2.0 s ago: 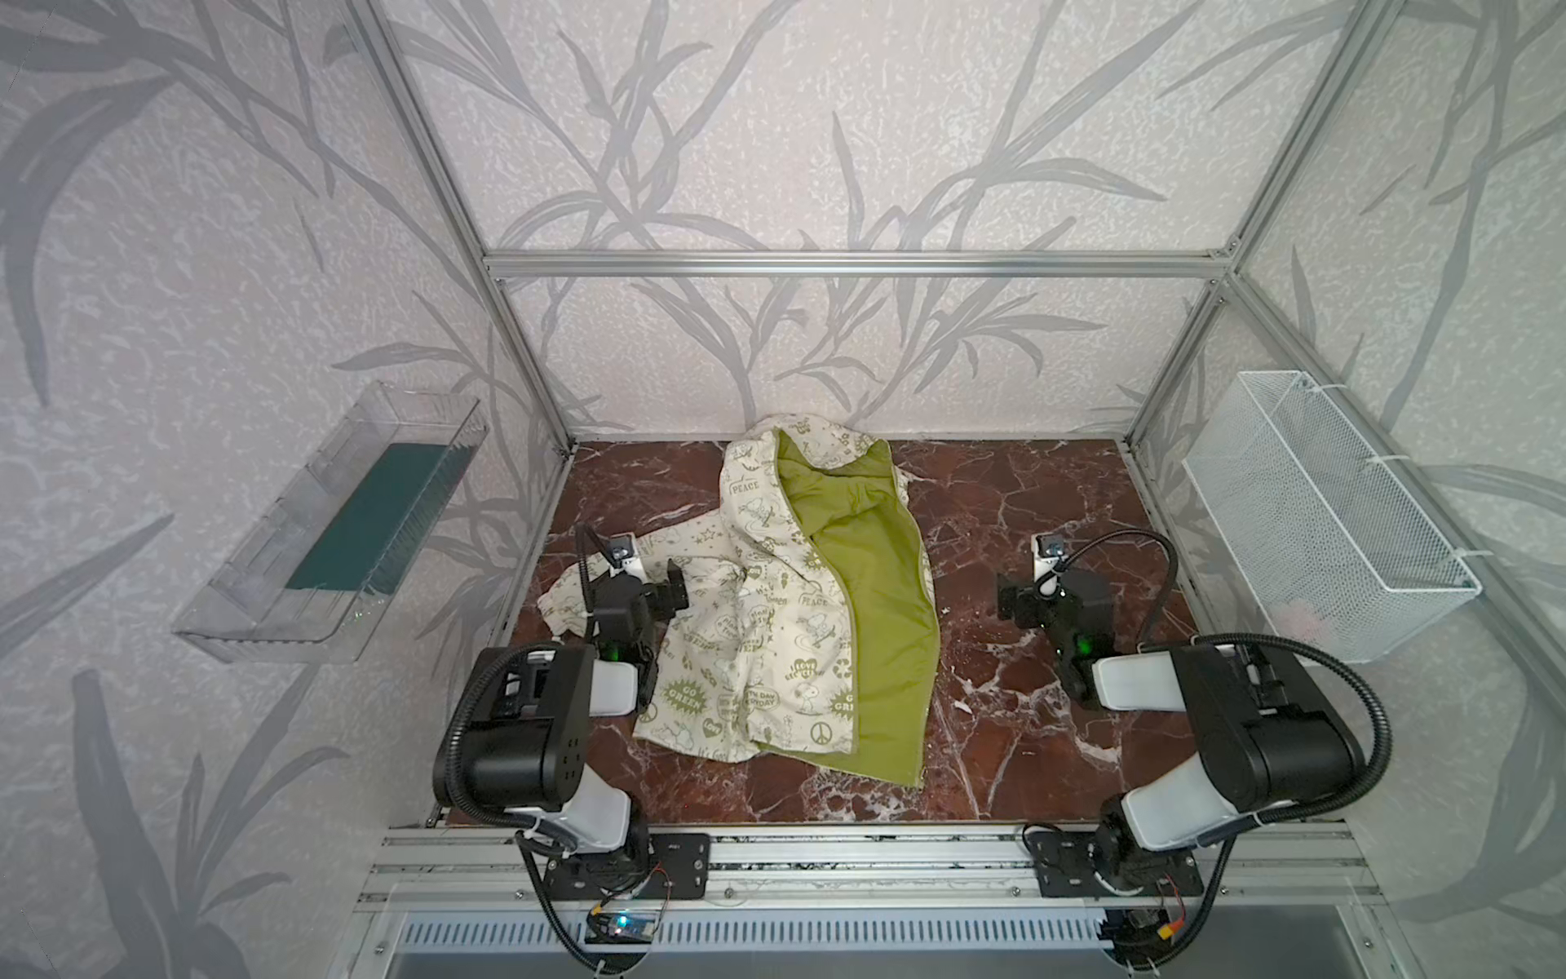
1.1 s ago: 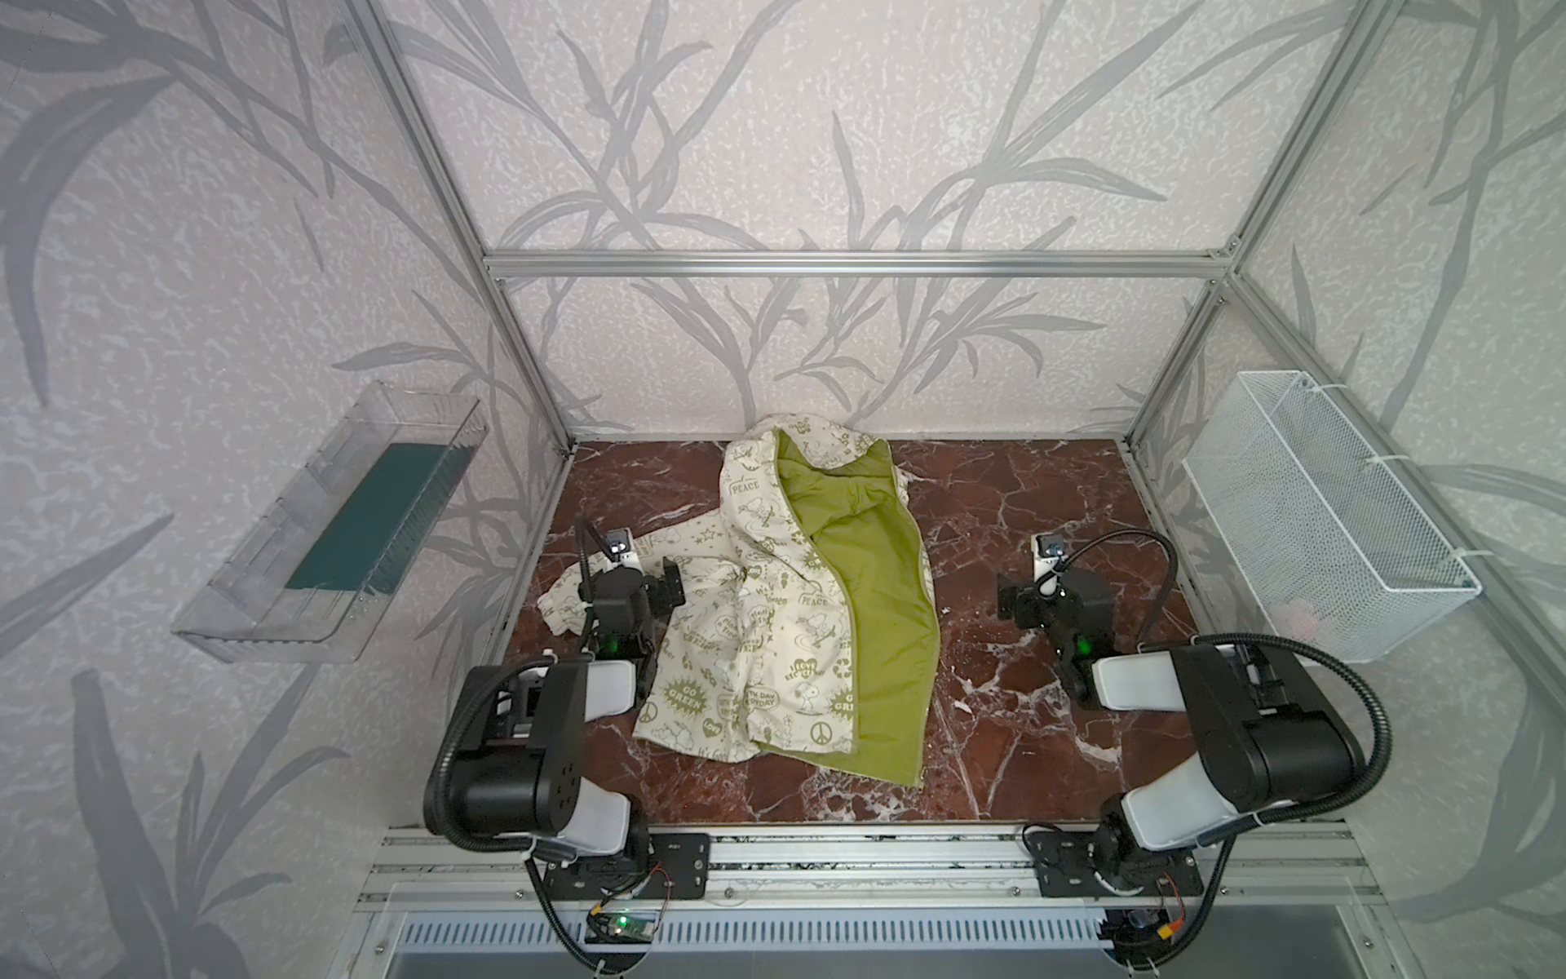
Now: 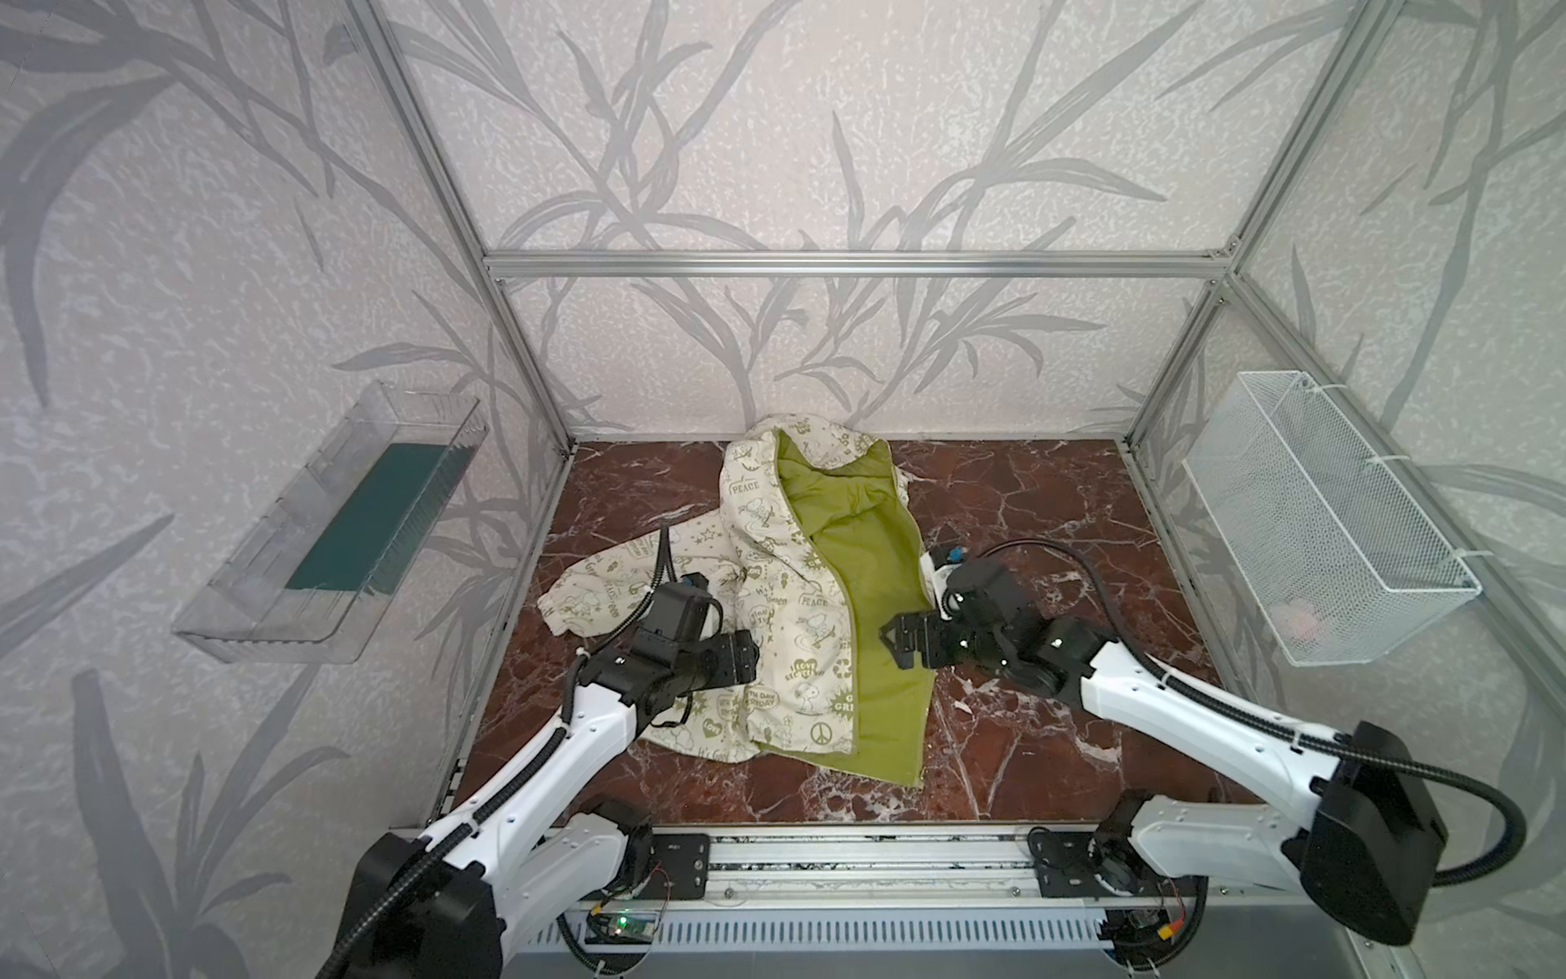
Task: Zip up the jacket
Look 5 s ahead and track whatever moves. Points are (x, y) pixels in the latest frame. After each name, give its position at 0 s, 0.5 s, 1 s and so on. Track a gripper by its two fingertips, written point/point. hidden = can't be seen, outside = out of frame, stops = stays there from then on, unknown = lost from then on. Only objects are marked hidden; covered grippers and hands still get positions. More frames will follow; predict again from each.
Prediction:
robot's left gripper: (707, 660)/(756, 651) (709, 676)/(758, 662) (708, 677)/(756, 661) (709, 674)/(754, 653) (729, 688)/(770, 667) (763, 676)/(801, 648) (810, 640)/(840, 606) (806, 671)/(834, 633) (782, 656)/(801, 618) (790, 650)/(802, 624) (796, 666)/(812, 626)
robot's right gripper: (881, 634)/(935, 626) (825, 687)/(870, 692) (799, 682)/(834, 691) (812, 690)/(831, 700) (834, 713)/(839, 716) (822, 682)/(822, 683) (799, 634)/(799, 635) (802, 625)/(803, 626) (822, 641)/(823, 641) (830, 643)/(830, 643) (818, 636)/(818, 636)

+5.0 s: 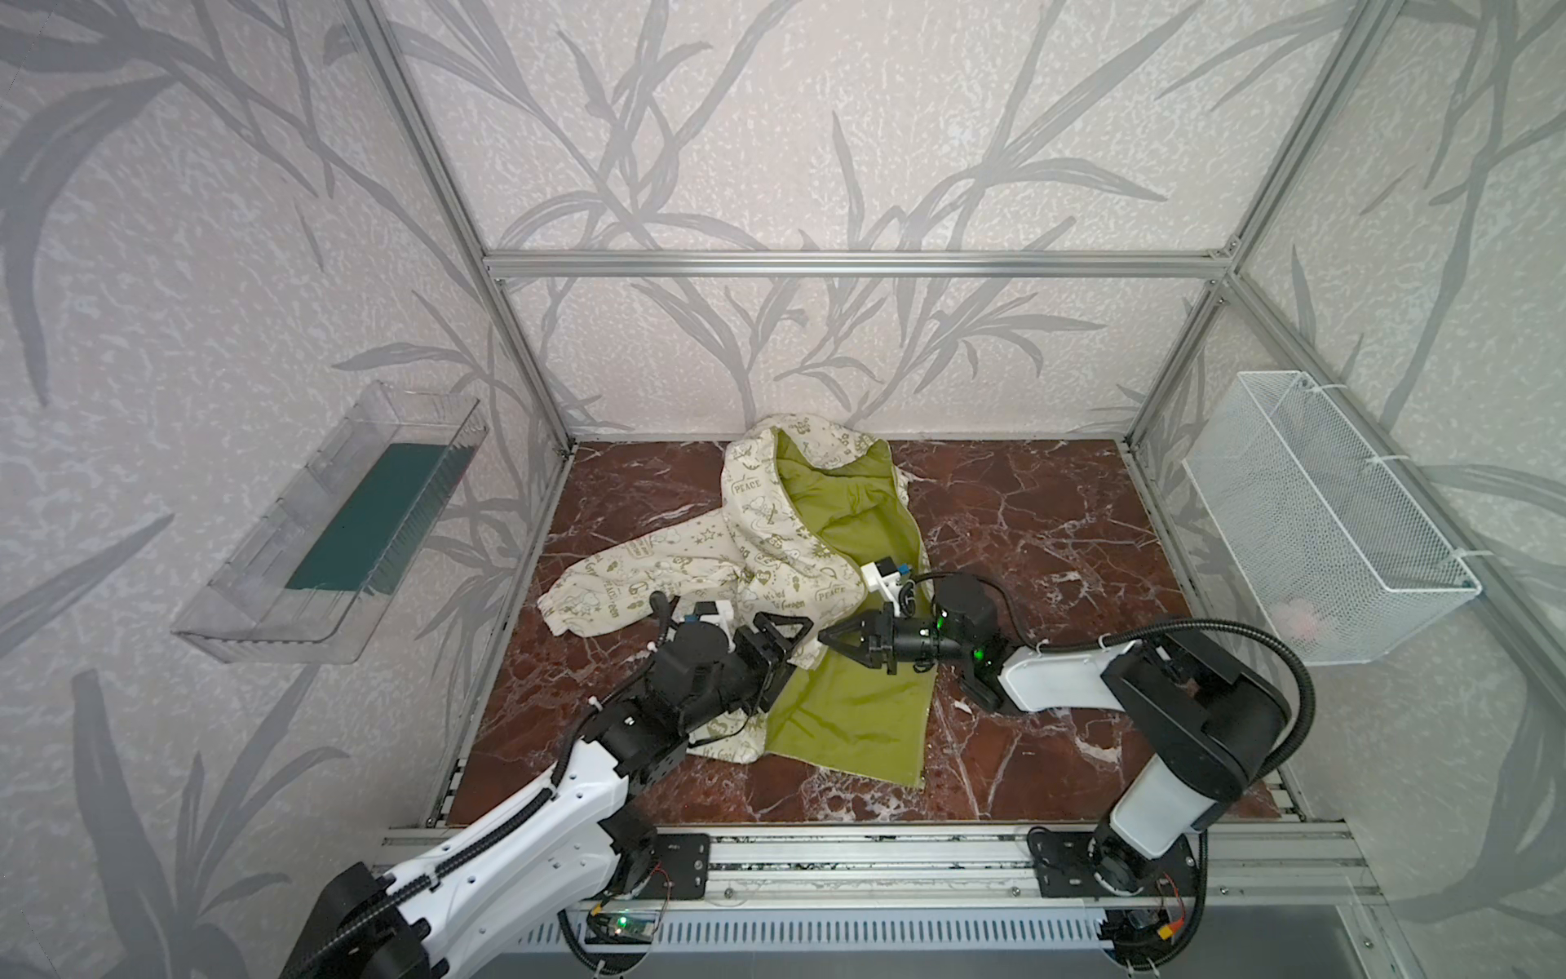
robot's left gripper: (796, 664)/(811, 624) (796, 648)/(807, 612) (807, 607)/(809, 603) (801, 611)/(802, 611) stops
robot's right gripper: (819, 637)/(820, 638) (828, 643)/(828, 644) (837, 636)/(837, 637) (826, 601)/(825, 602) (812, 604)/(812, 605) (807, 614)/(807, 615) (801, 613)/(801, 614) (799, 613)/(799, 613) (801, 607)/(805, 618) (873, 656)/(896, 663) (907, 695)/(941, 703)

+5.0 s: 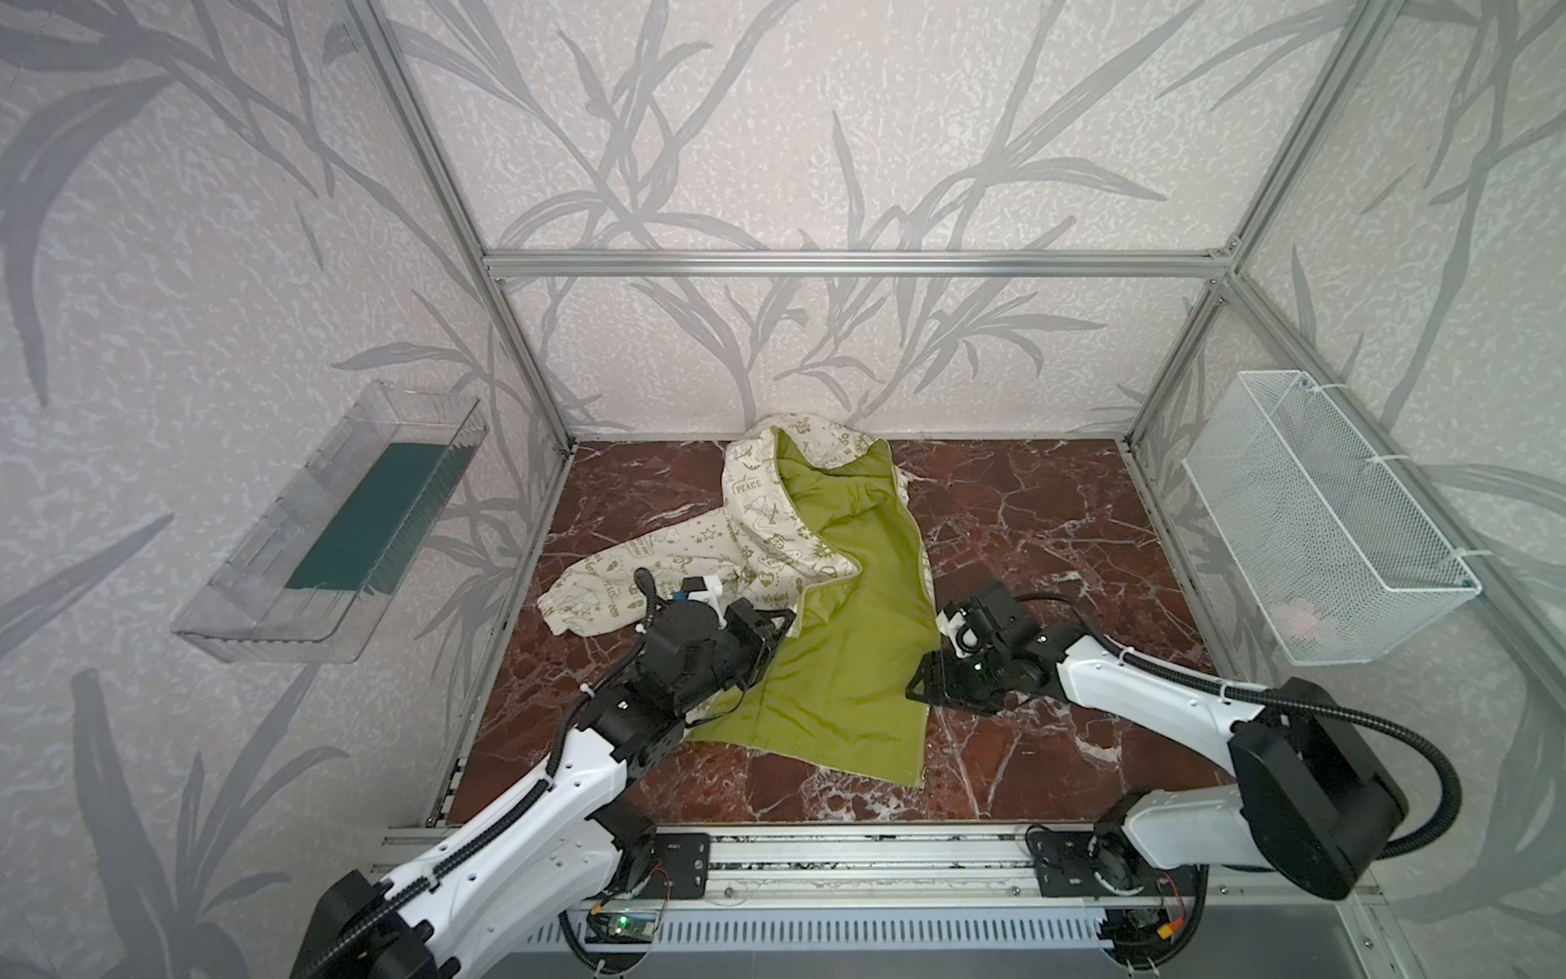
robot's left gripper: (791, 614)/(791, 613) (788, 613)/(788, 612) (781, 616)/(782, 616) (774, 616)/(775, 615) (759, 616)/(760, 616) (738, 615)/(738, 615) (723, 629)/(723, 628) (718, 638)/(718, 637) (723, 650)/(723, 649) stops
robot's right gripper: (907, 695)/(941, 703) (893, 687)/(922, 697) (886, 684)/(905, 691) (865, 692)/(887, 700) (826, 681)/(847, 690) (802, 679)/(823, 692) (790, 674)/(812, 686) (789, 667)/(811, 679) (829, 633)/(851, 647) (857, 658)/(881, 670) (863, 691)/(889, 702)

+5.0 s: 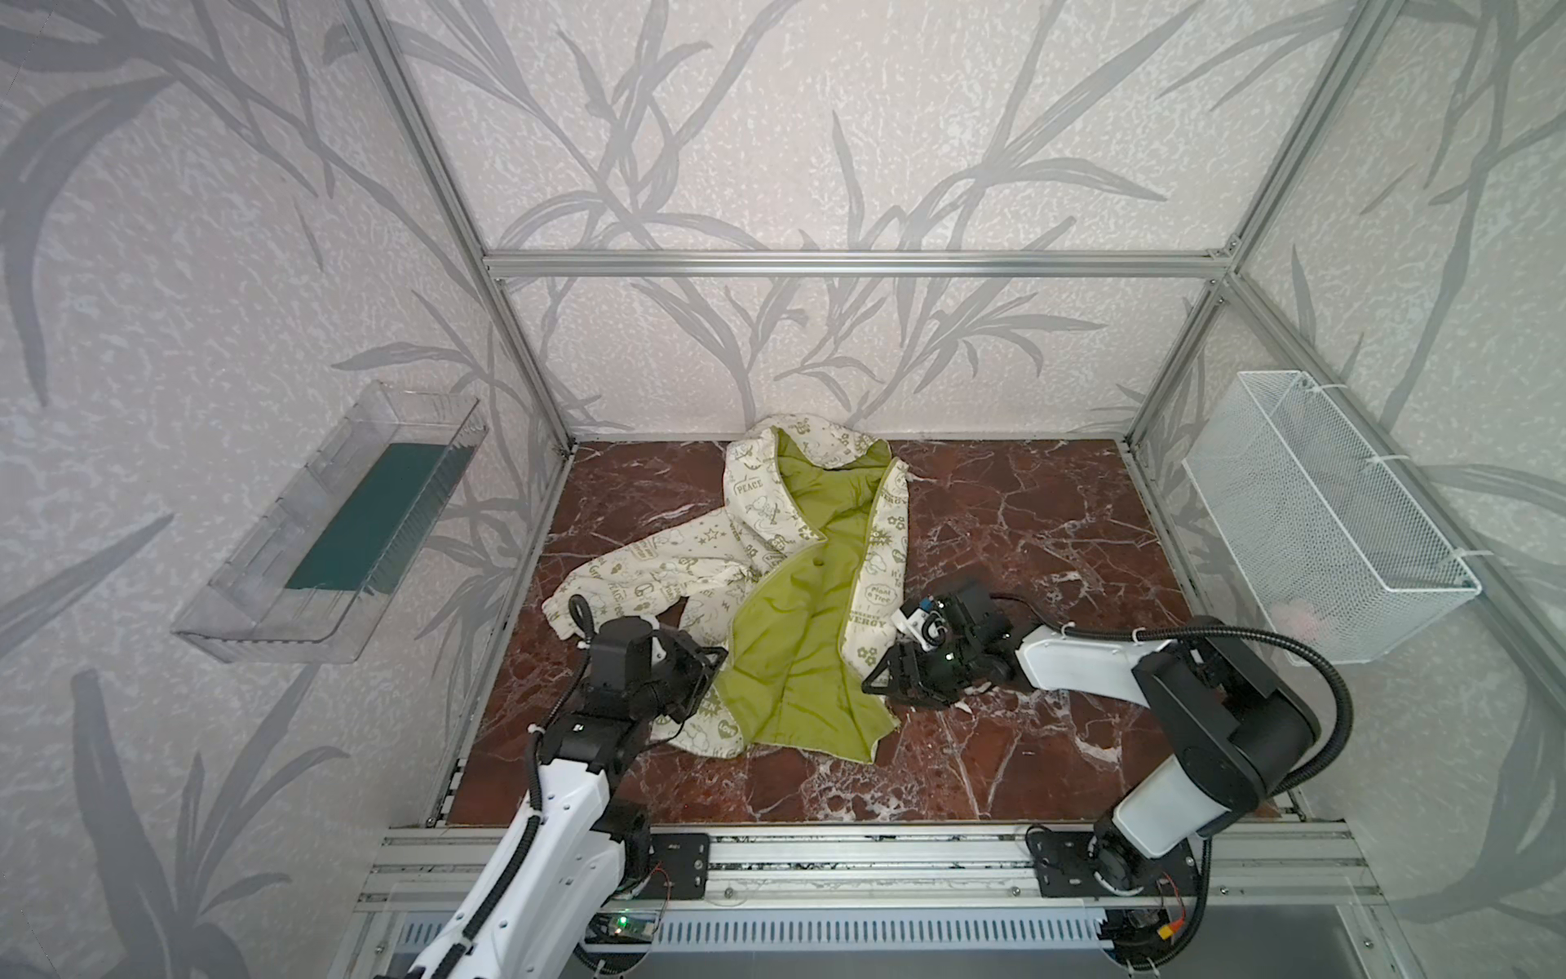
robot's left gripper: (726, 653)/(726, 652) (727, 654)/(727, 653) (725, 655)/(726, 654) (725, 658)/(726, 657) (725, 659)/(725, 658) (725, 659)/(725, 658) (725, 659)/(725, 658) (725, 659)/(725, 658) (725, 659)/(725, 658) (757, 673)/(757, 672) (756, 670)/(756, 669)
robot's right gripper: (863, 691)/(889, 702) (843, 692)/(866, 704) (813, 694)/(833, 707) (823, 683)/(848, 691) (831, 691)/(859, 697) (812, 694)/(834, 703) (787, 696)/(806, 707) (781, 702)/(803, 715) (828, 702)/(855, 717) (882, 679)/(916, 684) (876, 712)/(908, 711)

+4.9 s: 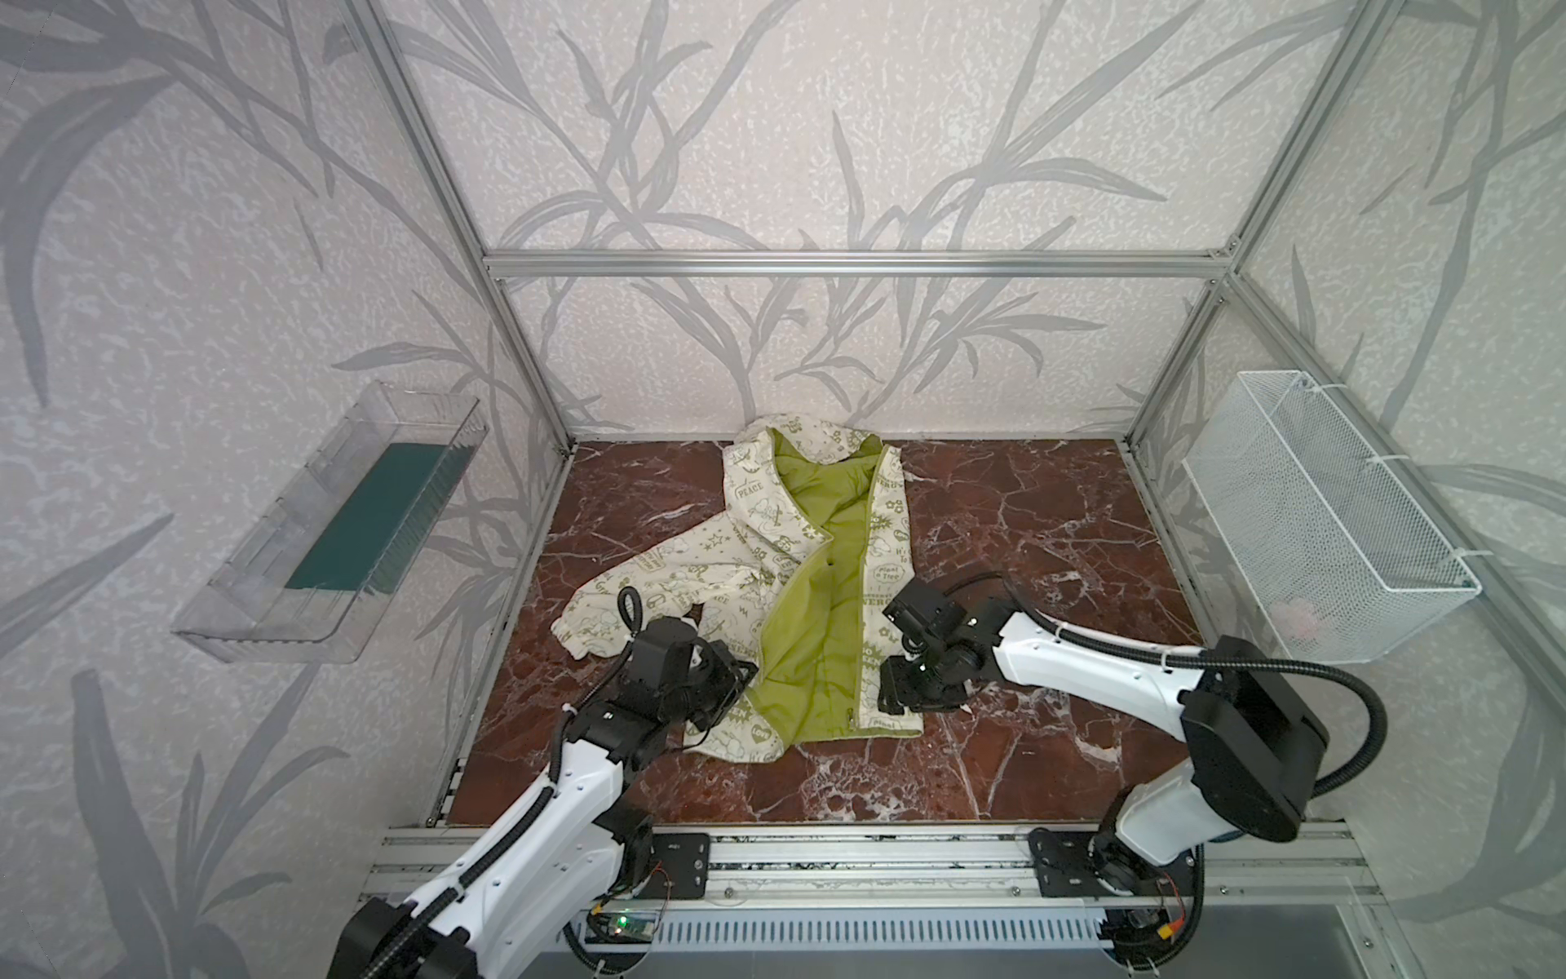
robot's right gripper: (879, 709)/(912, 708) (856, 722)/(886, 718) (866, 721)/(880, 719) (867, 730)/(886, 725) (871, 727)/(876, 726) (872, 733)/(883, 730) (872, 729)/(874, 729) (871, 723)/(872, 723) (858, 725)/(863, 726) (858, 725)/(859, 725) (884, 718)/(885, 718)

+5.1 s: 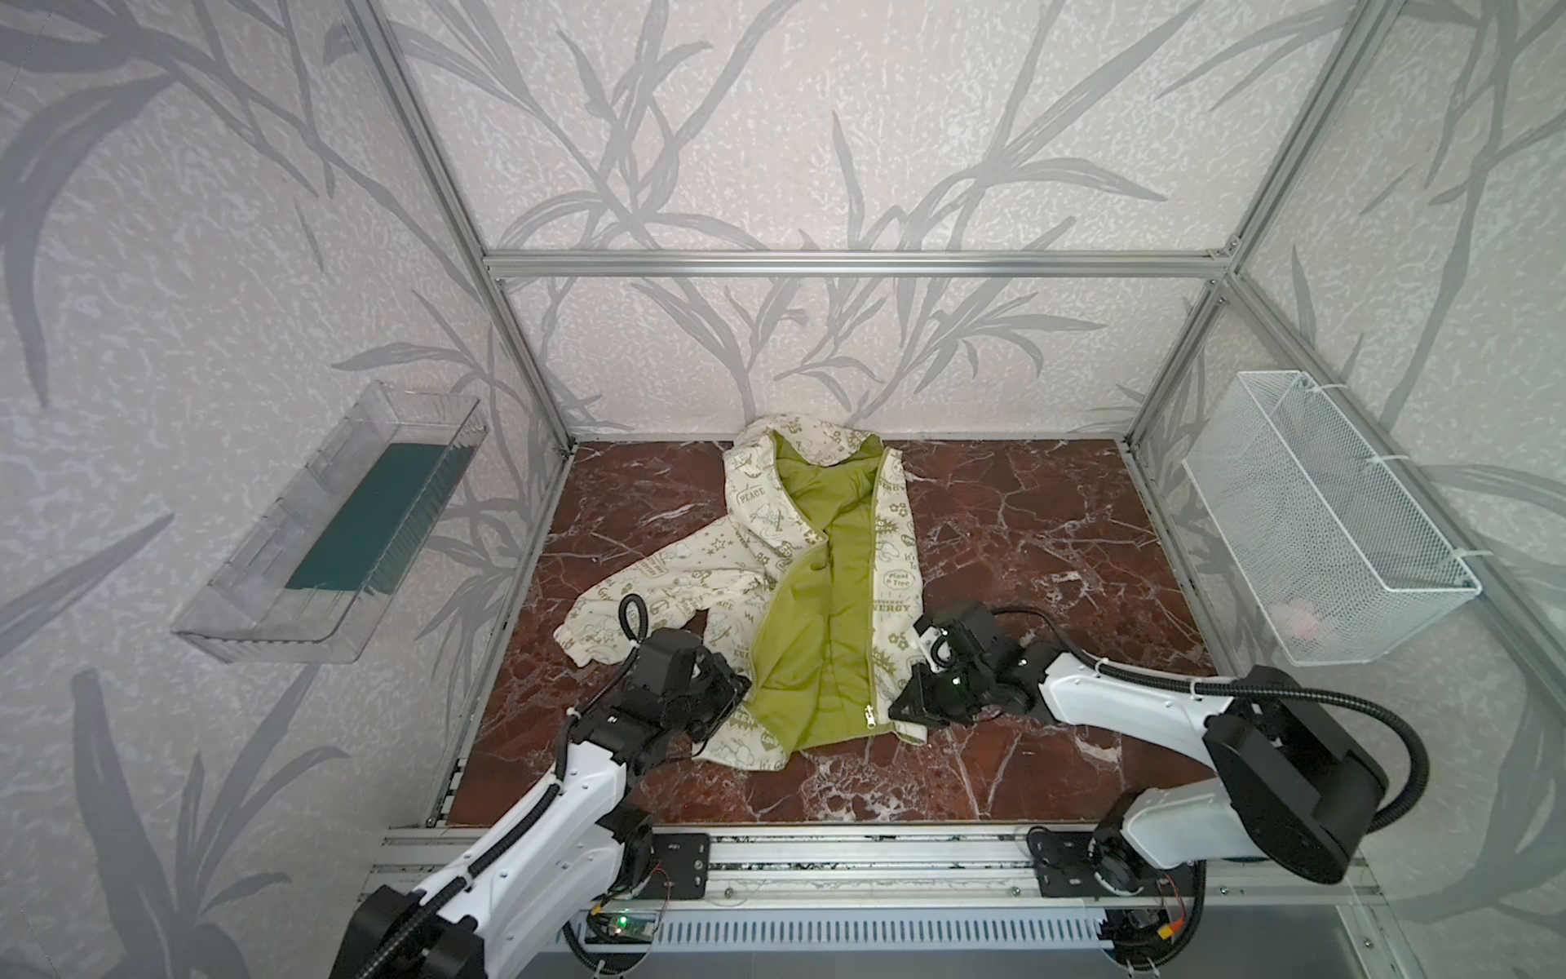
robot's left gripper: (748, 684)/(749, 683) (748, 686)/(749, 685) (748, 687)/(749, 686) (748, 687)/(749, 686) (748, 685)/(749, 684) (748, 685)/(748, 684) (747, 686)/(748, 686) (747, 687)/(748, 686) (774, 653)/(775, 652) (795, 647)/(796, 647) (794, 647)/(795, 647)
robot's right gripper: (890, 715)/(891, 716) (896, 721)/(901, 723) (890, 722)/(900, 725) (869, 724)/(886, 726) (864, 727)/(887, 725) (855, 732)/(877, 726) (872, 728)/(876, 727) (887, 715)/(888, 715) (906, 680)/(907, 680) (945, 689)/(957, 689) (885, 722)/(925, 714)

